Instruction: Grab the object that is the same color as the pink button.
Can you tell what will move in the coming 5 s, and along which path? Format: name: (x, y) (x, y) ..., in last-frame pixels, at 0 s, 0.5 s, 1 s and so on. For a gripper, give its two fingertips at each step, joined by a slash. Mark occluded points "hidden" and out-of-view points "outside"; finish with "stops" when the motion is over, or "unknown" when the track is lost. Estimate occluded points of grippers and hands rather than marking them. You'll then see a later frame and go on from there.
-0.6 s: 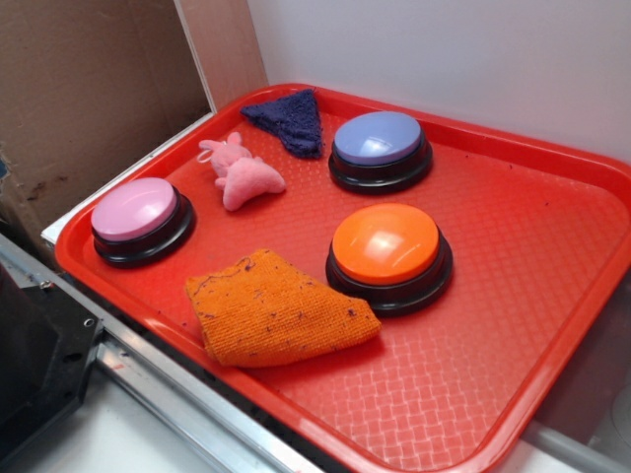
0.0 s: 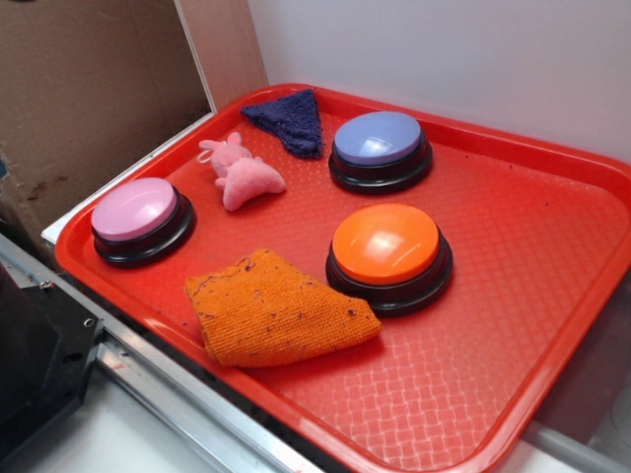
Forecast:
pink plush toy: (242, 173) (242, 173) (242, 173) (242, 173) (242, 173) (236, 175) (230, 178) (222, 180) (209, 154) (193, 85) (241, 2)
robot's right gripper: outside outside outside outside outside (203, 82)/(268, 84) (205, 160)/(266, 166) (234, 181)/(279, 185) (230, 181)/(254, 185) (203, 91)/(223, 90) outside

